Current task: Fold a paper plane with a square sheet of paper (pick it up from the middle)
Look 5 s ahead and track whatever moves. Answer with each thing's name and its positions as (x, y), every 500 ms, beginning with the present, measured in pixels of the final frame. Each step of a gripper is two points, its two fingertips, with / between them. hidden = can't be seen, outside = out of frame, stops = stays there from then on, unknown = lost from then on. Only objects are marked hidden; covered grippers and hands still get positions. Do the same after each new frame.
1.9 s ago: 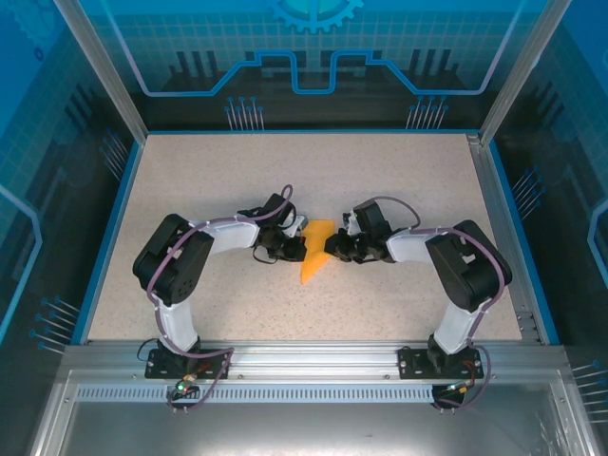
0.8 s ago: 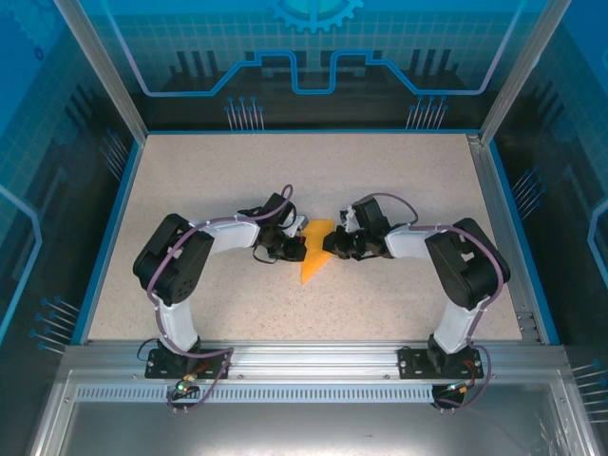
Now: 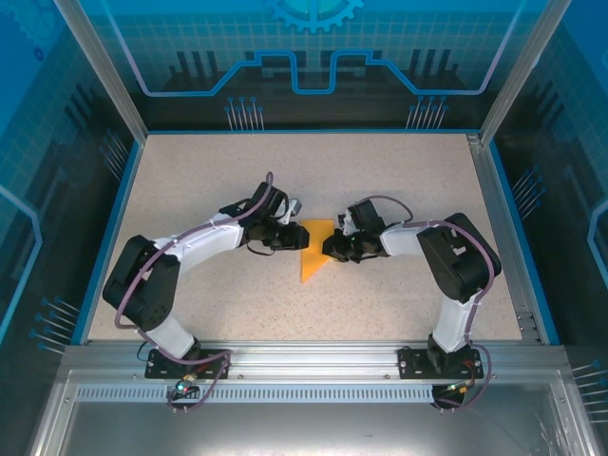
robot's left gripper: (300, 245)/(308, 245) (320, 267)/(324, 266) (311, 276)/(314, 275) (304, 282)/(307, 281) (306, 273)/(310, 271) (306, 275)/(309, 274) stops
robot's right gripper: (322, 253)/(324, 254) (322, 253)/(324, 254) (322, 253)/(324, 254) (322, 253)/(324, 254) (322, 252)/(324, 253) (321, 250)/(325, 252) (318, 250)/(321, 251) (315, 255)/(318, 256) (309, 260)/(311, 261) (308, 259)/(311, 260) (316, 249)/(318, 251)

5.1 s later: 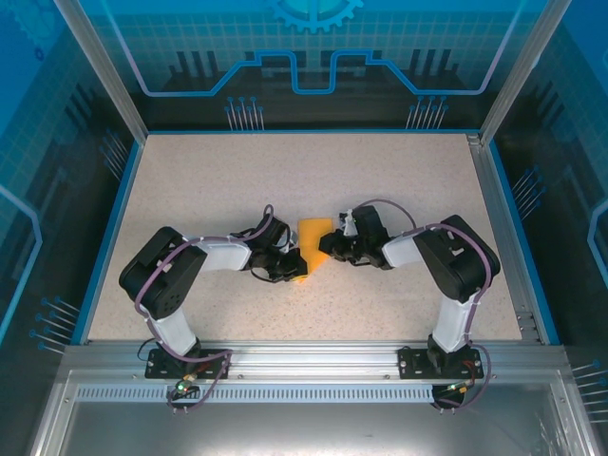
robot's left gripper: (304, 275)/(306, 275) (303, 275)/(305, 275) (302, 275)/(304, 275) (297, 276)/(300, 276) (298, 260)/(305, 258) (291, 263)/(297, 262) (292, 263)/(296, 262) (288, 261)/(297, 259) (291, 265)/(308, 266) (290, 269)/(308, 272) (292, 268)/(306, 270)
robot's right gripper: (318, 247)/(321, 249) (330, 236)/(333, 239) (315, 250)/(319, 252) (329, 248)/(334, 250) (328, 247)/(337, 251) (320, 252)/(329, 256) (318, 250)/(327, 255) (311, 235)/(320, 240) stops

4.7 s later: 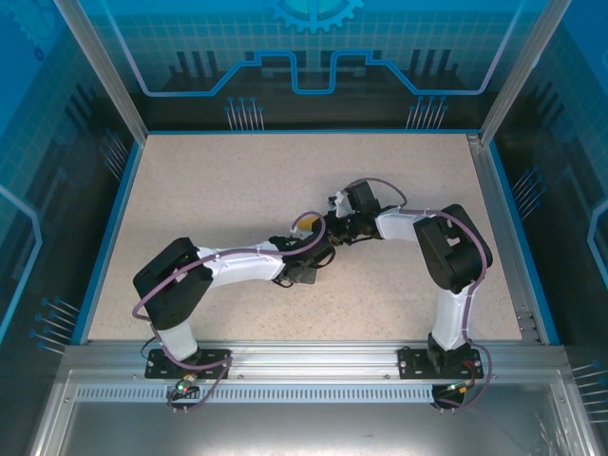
robot's left gripper: (290, 268)/(307, 271) (292, 269)/(305, 272) (292, 269)/(303, 271) (292, 264)/(306, 267) (291, 265)/(302, 267) (292, 265)/(301, 267) (293, 264)/(302, 266) (300, 266)/(302, 266) stops
robot's right gripper: (310, 235)/(315, 238) (310, 235)/(315, 238) (310, 236)/(316, 239) (311, 236)/(314, 238) (311, 235)/(314, 237) (311, 235)/(314, 237) (311, 235)/(314, 237) (312, 234)/(318, 237) (330, 230)/(339, 234) (327, 239)/(335, 242) (310, 246)/(314, 247)

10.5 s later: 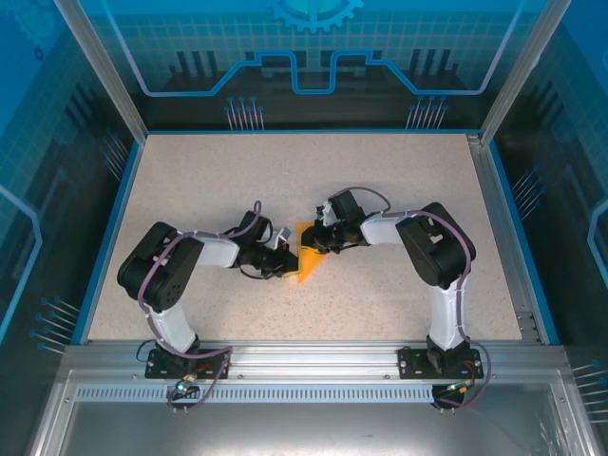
robot's left gripper: (300, 271)/(301, 271) (295, 280)/(298, 278) (292, 272)/(296, 269) (305, 264)/(308, 261) (302, 273)/(306, 270) (299, 278)/(302, 276) (303, 267)/(307, 264) (304, 277)/(308, 274) (304, 277)/(307, 275) (301, 283)/(304, 282) (301, 273)/(304, 270)

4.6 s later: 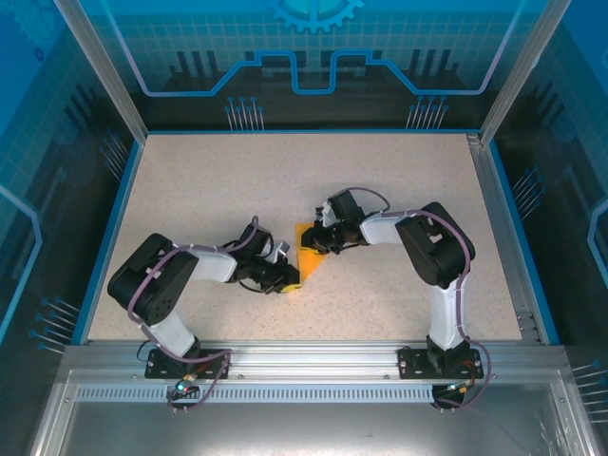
robot's left gripper: (299, 287)/(302, 285) (304, 265)/(308, 262) (303, 273)/(306, 271) (303, 274)/(304, 273) (303, 274)/(304, 273) (303, 274)/(304, 274) (302, 276)/(303, 276) (302, 276)/(302, 276) (300, 278)/(300, 278) stops
robot's right gripper: (301, 247)/(304, 248) (301, 247)/(304, 249) (301, 247)/(304, 248) (304, 245)/(306, 246) (301, 248)/(301, 248) (302, 249)/(303, 249) (310, 235)/(311, 235) (314, 229)/(315, 229) (320, 218)/(321, 219) (318, 212)/(320, 213) (305, 249)/(306, 249)

